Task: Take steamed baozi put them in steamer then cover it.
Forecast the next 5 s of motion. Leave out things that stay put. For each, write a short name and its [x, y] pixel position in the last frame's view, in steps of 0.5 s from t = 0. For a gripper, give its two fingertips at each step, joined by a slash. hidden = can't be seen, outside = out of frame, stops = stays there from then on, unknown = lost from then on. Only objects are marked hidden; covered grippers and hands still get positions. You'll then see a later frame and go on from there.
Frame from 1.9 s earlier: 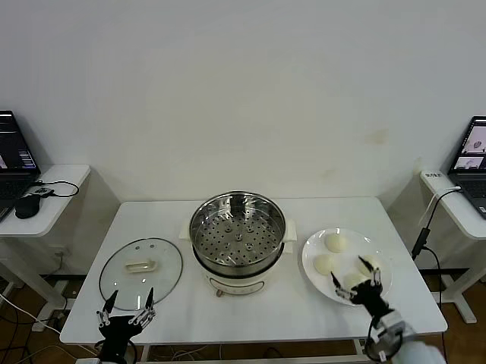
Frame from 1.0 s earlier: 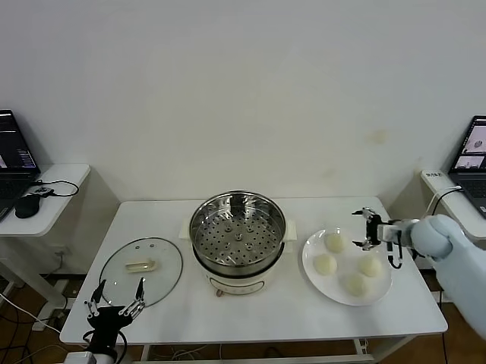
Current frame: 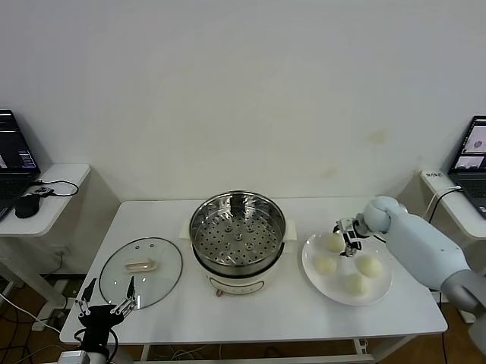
white baozi: [336, 242] [335, 241] [339, 228] [294, 202] [249, 185] [236, 205] [235, 212] stops
robot's right gripper: [335, 234]/[341, 257] [335, 237]/[339, 253] [337, 222]/[342, 238] [306, 178]/[311, 195] [243, 180]/[254, 195] [229, 204]/[244, 214] [225, 210]/[243, 219] [232, 194]/[254, 209] [285, 185]/[299, 211] [331, 224]/[342, 252] [334, 248]/[344, 274]

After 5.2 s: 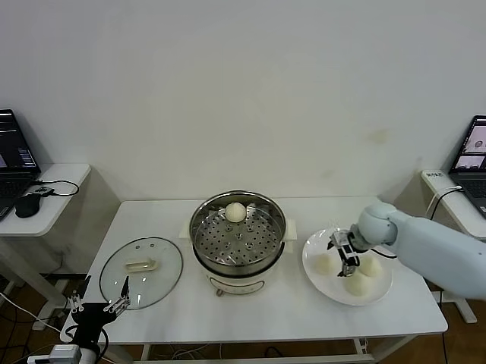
white baozi: [325, 264] [325, 263] [326, 259] [327, 228] [272, 200] [222, 218] [210, 231] stops
robot's left gripper: [88, 276]/[125, 276] [88, 276]/[125, 276] [88, 275]/[125, 275] [88, 272]/[126, 273] [87, 270]/[125, 270] [83, 270]/[121, 270] [85, 271]/[123, 270] [86, 269]/[124, 269] [88, 266]/[125, 267] [97, 269]/[133, 270] [97, 275]/[132, 276]
robot's right gripper: [329, 252]/[338, 277] [324, 254]/[331, 277] [325, 255]/[330, 273] [326, 222]/[330, 241] [273, 191]/[277, 212] [226, 209]/[227, 229] [213, 223]/[213, 242] [216, 218]/[216, 243] [253, 200]/[260, 227] [329, 222]/[339, 251] [359, 262]/[370, 291]

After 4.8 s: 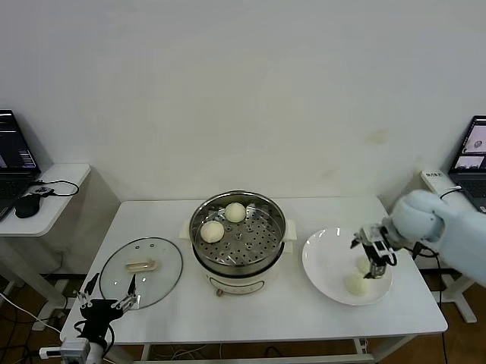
white baozi: [357, 284] [357, 284] [356, 283] [354, 271] [331, 249] [285, 231] [246, 221] [239, 240] [237, 249] stops
robot's left gripper: [97, 273]/[133, 274] [94, 276]/[130, 277] [92, 275]/[128, 276] [93, 274]/[129, 275] [94, 271]/[130, 272] [91, 271]/[127, 272] [89, 270]/[126, 271] [89, 270]/[126, 270] [89, 270]/[126, 269] [87, 266]/[124, 267] [95, 264]/[131, 267]
robot's right gripper: [352, 249]/[363, 278] [362, 269]/[372, 297] [356, 273]/[363, 299] [353, 272]/[359, 292] [340, 226]/[344, 246] [285, 186]/[291, 207] [238, 217]/[251, 235] [231, 240]/[248, 254] [227, 242]/[250, 258] [242, 211]/[263, 234] [319, 208]/[331, 234]

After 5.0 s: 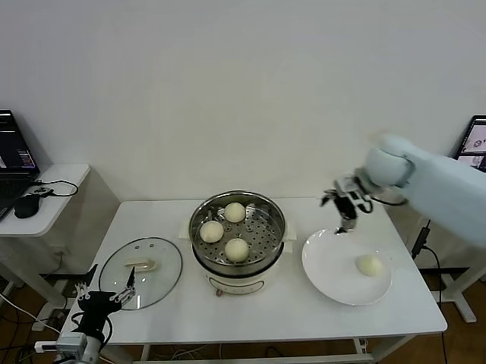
white baozi: [369, 265] [369, 265] [369, 265] [369, 265] [370, 261] [359, 241] [308, 200] [262, 209] [256, 225] [257, 228] [257, 229]
robot's right gripper: [319, 208]/[331, 234] [364, 235]/[372, 261] [369, 250]/[376, 276] [368, 255]/[374, 277] [370, 257]/[375, 275] [366, 238]/[370, 257] [316, 188]/[320, 208] [260, 200]/[261, 220] [260, 220]/[261, 239] [261, 220]/[262, 242] [263, 200]/[263, 226]

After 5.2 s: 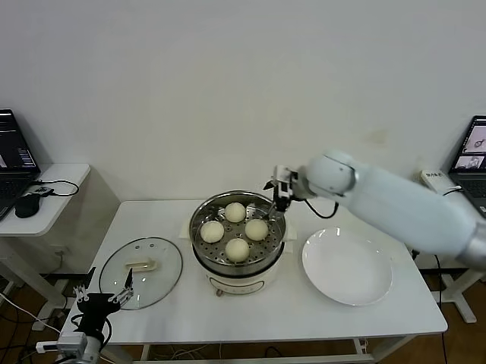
glass lid with cream handle: [141, 274] [141, 274] [141, 274] [141, 274] [141, 274] [141, 274] [141, 274] [141, 274] [137, 271] [124, 256] [115, 236]
robot's left gripper: [93, 267]/[129, 268] [96, 270]/[132, 270] [83, 258]/[118, 265] [121, 265]/[135, 282] [129, 256]/[137, 273] [130, 245]/[138, 263] [131, 240]/[138, 257] [135, 242]/[139, 255] [135, 249]/[136, 251] [120, 237]/[121, 239] [104, 207]/[105, 209]
robot's right gripper: [264, 193]/[262, 220] [280, 183]/[263, 208] [338, 209]/[310, 222] [395, 255]/[362, 258] [417, 282]/[382, 281] [423, 294]/[387, 292] [420, 299]/[385, 298] [414, 302]/[380, 301] [410, 303]/[376, 302] [402, 300]/[368, 300] [395, 299]/[362, 300]

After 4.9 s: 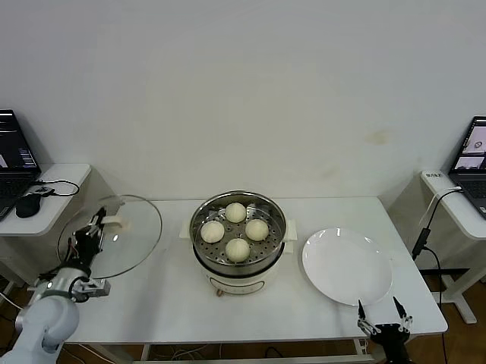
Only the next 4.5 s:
glass lid with cream handle: [109, 237] [154, 230] [196, 222] [223, 222] [237, 226] stops
robot's left gripper: [103, 212]/[104, 214] [143, 198]/[144, 200] [189, 192]/[190, 194] [221, 190]/[221, 192] [233, 195]/[234, 197] [234, 197]/[234, 199] [237, 199]/[237, 201] [234, 195]/[236, 210] [200, 216]/[217, 239] [142, 260]/[177, 268]
robot's right gripper: [396, 299]/[363, 300] [386, 300]/[353, 303] [373, 299]/[341, 303] [367, 300]/[335, 305] [365, 303]/[334, 309] [361, 303]/[330, 309] [359, 304]/[329, 310] [357, 305]/[327, 311] stops

